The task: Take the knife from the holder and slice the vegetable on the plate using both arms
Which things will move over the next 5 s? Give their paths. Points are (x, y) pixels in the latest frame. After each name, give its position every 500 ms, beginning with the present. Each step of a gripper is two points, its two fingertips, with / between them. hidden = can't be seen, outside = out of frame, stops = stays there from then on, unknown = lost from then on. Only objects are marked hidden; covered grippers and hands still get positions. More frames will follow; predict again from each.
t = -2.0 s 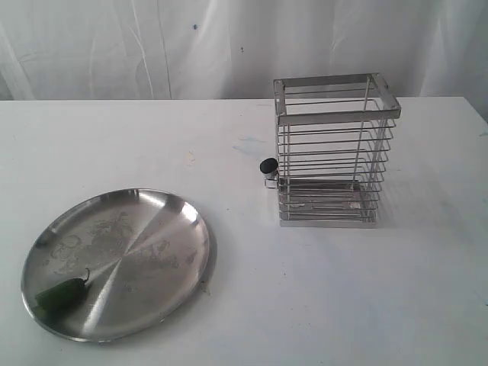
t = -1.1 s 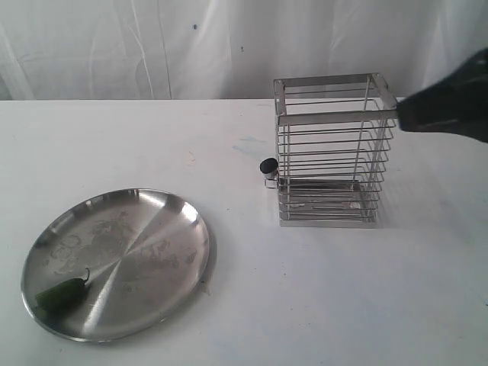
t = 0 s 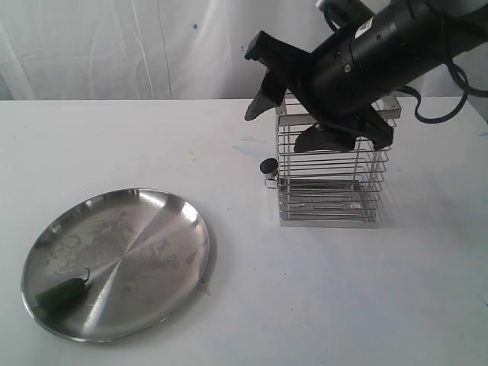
black knife: (270, 172) (270, 172) (270, 172) (269, 173) (269, 173) (287, 163) (294, 142) (306, 115) (315, 77) (280, 91) (261, 158)
steel wire holder: (332, 151) (332, 151) (332, 151) (325, 149) (298, 140) (299, 139) (303, 138) stops
right gripper: (246, 119)/(296, 150) (237, 149)/(285, 175) (237, 169)/(276, 188) (250, 176)/(272, 185) (263, 179)/(280, 184) (284, 171)/(299, 174) (290, 148)/(304, 150) (302, 119)/(315, 121) (313, 76)/(326, 84) (275, 81)/(281, 103) (253, 152)/(258, 171)

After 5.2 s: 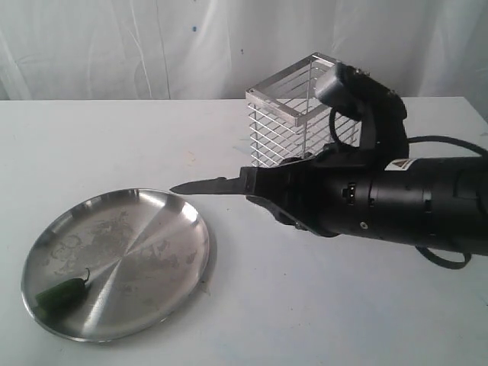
black knife: (254, 185) (232, 219) (226, 218) (221, 235) (194, 232) (169, 226) (175, 241) (181, 259) (186, 260) (181, 264) (178, 272)
right gripper: (244, 180)/(249, 197) (219, 214)/(222, 227) (212, 212)/(214, 228) (208, 229)/(210, 243) (185, 226)/(188, 242) (165, 220)/(167, 239) (177, 229)/(176, 250) (187, 255)/(183, 270) (191, 261)/(187, 277) (188, 271)/(183, 287) (191, 270)/(186, 286)

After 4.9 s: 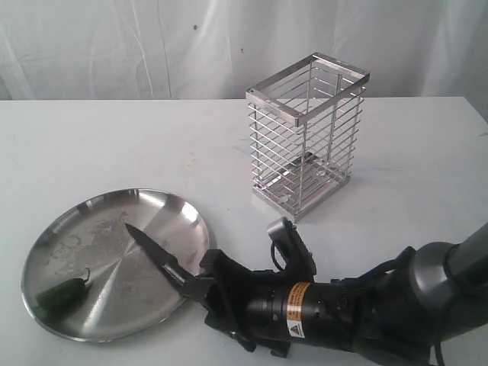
black knife: (178, 272) (177, 269) (177, 268) (177, 268) (180, 271) (183, 270) (192, 255) (144, 291) (110, 315) (99, 321) (107, 313)
green pepper: (61, 294) (61, 294) (61, 294) (62, 295) (65, 300) (68, 305) stops
right gripper: (187, 278)/(181, 292) (208, 242)/(207, 264) (211, 240)/(205, 273) (190, 278)/(169, 322) (186, 276)/(166, 313) (184, 271)/(167, 299) (191, 255)/(183, 271) (159, 306)/(146, 318) (133, 340)/(117, 350) (121, 354)/(104, 363) (127, 352)/(109, 361)

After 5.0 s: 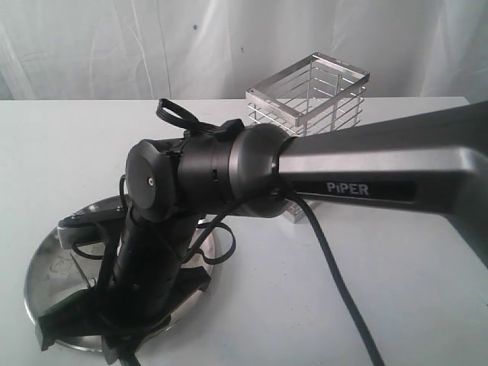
black knife: (107, 313) (98, 311) (97, 312) (94, 319) (102, 317) (105, 318) (105, 327) (108, 332) stops
right gripper: (127, 352)/(109, 361) (120, 352)/(101, 361) (118, 353)/(100, 362) (114, 358)/(96, 364) (120, 353)/(102, 361) (123, 354)/(105, 362) (125, 363)/(107, 364) (128, 364)/(110, 364) stops

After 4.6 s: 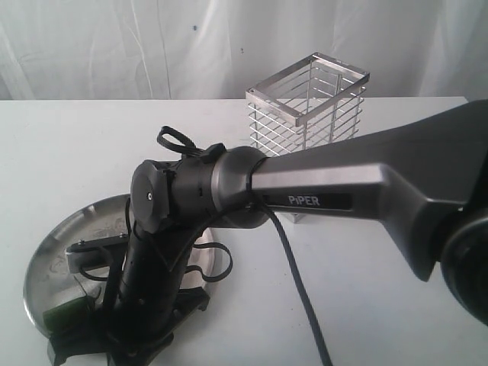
black knife: (108, 334) (108, 334) (107, 334) (107, 334) (107, 334) (109, 335) (112, 339) (116, 344) (121, 349) (112, 345) (101, 340)
round steel plate: (118, 272) (118, 272) (118, 272) (118, 272) (118, 272) (118, 272) (118, 274) (117, 277) (116, 280) stops
left gripper: outside outside outside (50, 252)/(52, 263) (65, 237)/(68, 247) (76, 248)/(78, 257) (75, 254)/(76, 264) (67, 252)/(68, 262) (59, 250)/(60, 260) (63, 241)/(65, 252) (71, 232)/(73, 243)
right gripper: (130, 364)/(113, 364) (130, 364)/(113, 364) (131, 364)/(113, 364) (131, 364)/(114, 364) (133, 364)/(116, 364) (135, 364)/(117, 364) (138, 364)/(120, 364) (141, 364)/(124, 364) (144, 364)/(127, 364) (135, 364)/(118, 364) (124, 364)/(106, 364)

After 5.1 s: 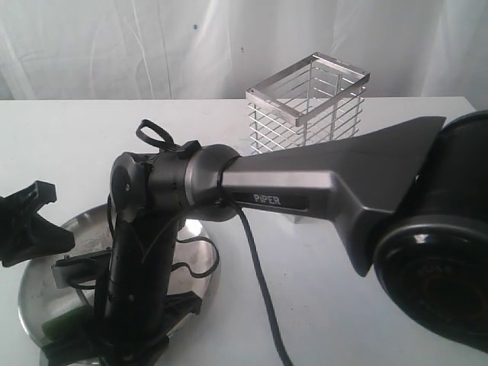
black knife: (103, 343) (98, 340) (95, 335) (100, 332) (101, 334) (98, 336) (100, 337) (101, 339) (99, 343) (98, 347) (97, 342)
left gripper: (72, 234)/(74, 245) (81, 251)/(82, 260) (91, 258)/(91, 268) (106, 254)/(106, 264) (110, 262)/(110, 272) (110, 266)/(109, 275) (110, 265)/(109, 274) (109, 268)/(108, 277) (107, 273)/(106, 282) (105, 278)/(104, 287) (100, 269)/(98, 277)

